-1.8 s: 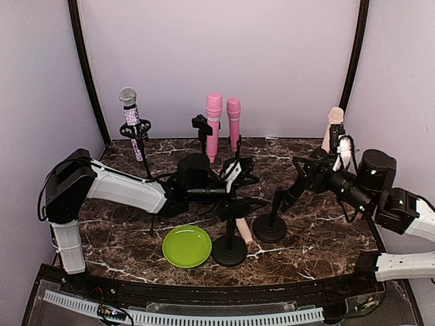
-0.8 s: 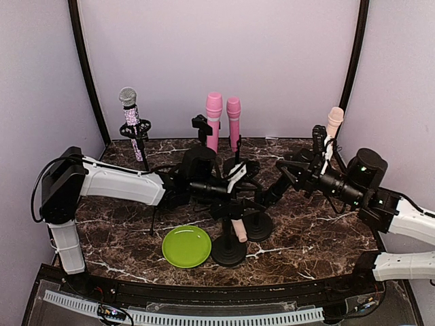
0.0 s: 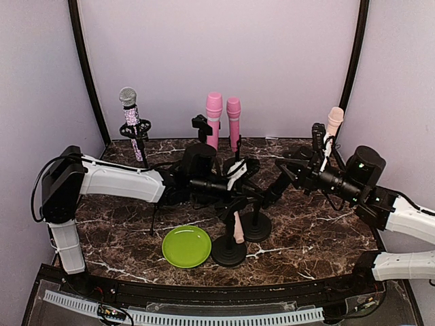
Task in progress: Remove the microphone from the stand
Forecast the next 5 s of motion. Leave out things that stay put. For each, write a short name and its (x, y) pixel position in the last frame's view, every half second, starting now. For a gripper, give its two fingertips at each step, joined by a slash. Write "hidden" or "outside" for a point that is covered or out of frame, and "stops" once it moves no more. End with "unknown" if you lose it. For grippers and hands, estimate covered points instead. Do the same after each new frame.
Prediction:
black microphone: (285, 177) (286, 175) (289, 174) (291, 174) (293, 174) (294, 174) (295, 173) (296, 173) (298, 172) stops
left gripper: (262, 199)/(262, 193) (263, 198)/(263, 193) (266, 198)/(266, 192) (268, 199)/(268, 193) (269, 200)/(269, 194) (270, 201)/(270, 195) (271, 200)/(271, 194) (272, 201)/(272, 195) stops
right gripper: (275, 161)/(291, 156) (278, 156)/(294, 154) (283, 152)/(299, 152) (283, 156)/(298, 153) (282, 159)/(298, 154) (284, 155)/(300, 152) (286, 151)/(302, 150) (287, 153)/(303, 150) (288, 154)/(304, 151) (290, 151)/(305, 149) (292, 148)/(308, 147)

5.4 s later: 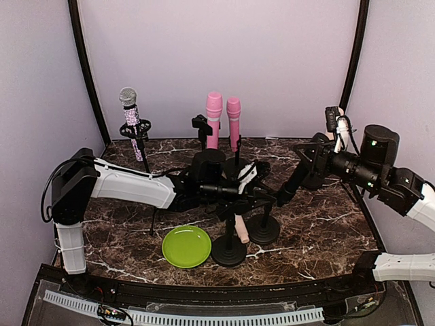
black microphone: (301, 168) (300, 169) (299, 169) (304, 162) (313, 149) (318, 142) (319, 141) (318, 141) (298, 153) (290, 161) (282, 169)
black round-base microphone stand: (268, 218) (267, 220) (267, 221) (267, 220) (267, 219) (268, 221) (273, 230) (273, 236) (273, 235) (274, 231) (274, 228)
left gripper: (275, 200)/(275, 195) (275, 203)/(275, 197) (275, 204)/(275, 198) (275, 204)/(275, 198) (274, 202)/(274, 196) (275, 204)/(275, 198) (281, 213)/(281, 207) (281, 217)/(281, 211) (283, 216)/(283, 209) (279, 206)/(275, 193) (271, 196)/(262, 178)
right gripper: (294, 147)/(309, 145) (290, 151)/(306, 148) (289, 153)/(304, 149) (294, 144)/(310, 141) (305, 126)/(321, 126) (311, 116)/(327, 117) (311, 115)/(328, 116) (310, 116)/(327, 116) (287, 131)/(303, 129) (279, 141)/(295, 137) (271, 150)/(286, 146)

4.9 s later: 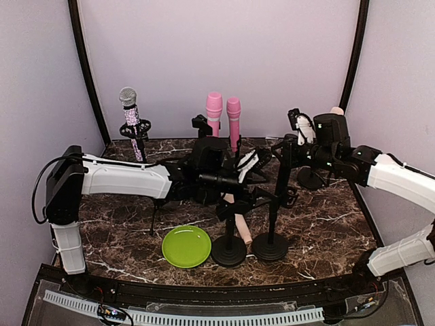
black microphone: (284, 167) (274, 177) (264, 187) (254, 197) (244, 206) stops
black round-base microphone stand: (274, 228) (275, 231) (276, 234) (277, 238) stops
cream microphone: (330, 137) (330, 137) (330, 137) (330, 137) (330, 137) (330, 137) (330, 137) (330, 137) (329, 137) (324, 137) (309, 139)
black round-base microphone stand: (311, 171) (311, 171) (311, 171) (311, 171) (311, 171) (311, 171) (311, 171) (311, 171) (311, 171) (306, 173) (284, 181)
left gripper: (277, 198)/(268, 179) (248, 188)/(238, 171) (220, 178)/(208, 163) (191, 168)/(177, 155) (185, 177)/(172, 161) (184, 179)/(170, 162) (183, 180)/(169, 163) (182, 179)/(168, 162) (182, 179)/(168, 162) (185, 178)/(171, 162) (198, 177)/(190, 161)
right gripper: (273, 149)/(288, 144) (263, 158)/(277, 153) (253, 168)/(266, 163) (244, 178)/(255, 172) (233, 183)/(243, 174) (238, 168)/(246, 158) (273, 134)/(278, 125) (327, 111)/(330, 100) (321, 122)/(325, 113) (318, 123)/(323, 115) (302, 122)/(312, 115)

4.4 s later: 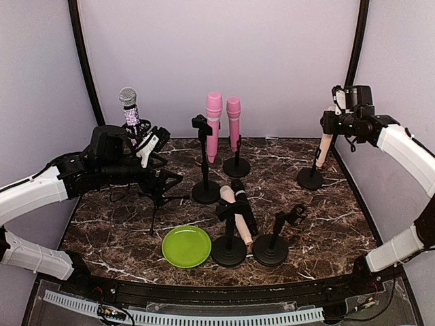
cream microphone: (327, 137) (312, 139) (295, 141) (279, 141) (279, 137) (277, 138) (275, 142) (272, 143) (266, 134) stops
black round-base microphone stand: (311, 171) (288, 180) (267, 188) (251, 194) (251, 194) (252, 195) (251, 198) (250, 198) (251, 194) (253, 194) (255, 197)
left gripper: (182, 179)/(168, 162) (195, 177)/(186, 161) (214, 176)/(207, 160) (243, 177)/(233, 161) (253, 179)/(248, 165) (257, 179)/(255, 170) (257, 182)/(256, 175) (255, 182)/(254, 176) (255, 177)/(254, 171) (256, 177)/(254, 172) (259, 180)/(257, 174)
right gripper: (321, 123)/(325, 115) (305, 123)/(314, 115) (288, 122)/(299, 115) (272, 121)/(279, 113) (271, 117)/(274, 107) (269, 118)/(271, 108) (269, 118)/(273, 110) (264, 124)/(274, 118) (251, 139)/(264, 134) (251, 135)/(264, 131) (254, 140)/(265, 132)

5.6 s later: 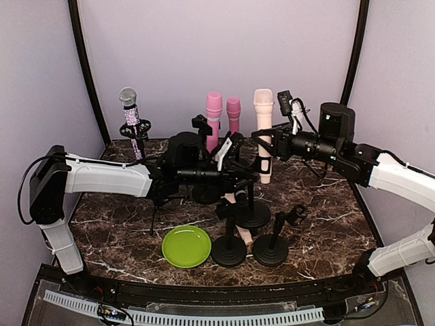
cream microphone: (264, 134) (263, 133) (264, 132) (266, 130) (267, 130) (268, 130) (269, 130) (270, 130) (272, 130) stops
right gripper: (251, 135)/(264, 130) (251, 132)/(264, 128) (252, 131)/(265, 126) (255, 132)/(266, 125) (255, 130)/(267, 124) (256, 129)/(268, 124) (257, 128)/(269, 124) (258, 128)/(270, 124) (260, 128)/(272, 124) stops

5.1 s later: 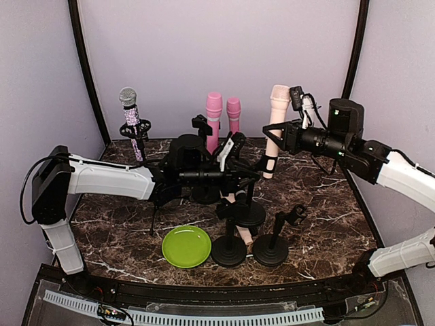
black round-base microphone stand: (277, 238) (277, 238) (277, 238) (277, 238) (277, 238) (277, 238) (277, 238) (277, 238) (278, 238) (281, 240) (284, 242)
cream microphone: (275, 130) (275, 132) (275, 132) (275, 131) (277, 129) (284, 124) (298, 116) (310, 117) (320, 121) stops
black round-base microphone stand: (253, 194) (254, 196) (253, 196) (252, 196) (252, 197) (252, 198) (255, 198) (268, 198) (286, 206) (296, 214) (305, 221)
left gripper: (260, 178)/(258, 173) (260, 180)/(259, 175) (260, 180)/(258, 174) (259, 179)/(258, 174) (259, 180)/(258, 174) (260, 181)/(259, 176) (262, 182)/(260, 177) (277, 184)/(275, 179) (296, 194)/(295, 188) (306, 201)/(306, 195) (316, 209)/(316, 202)
right gripper: (263, 128)/(275, 125) (262, 132)/(275, 126) (262, 131)/(275, 126) (263, 128)/(275, 124) (265, 126)/(277, 123) (271, 120)/(284, 118) (286, 112)/(299, 111) (299, 113)/(312, 113) (310, 117)/(322, 118) stops

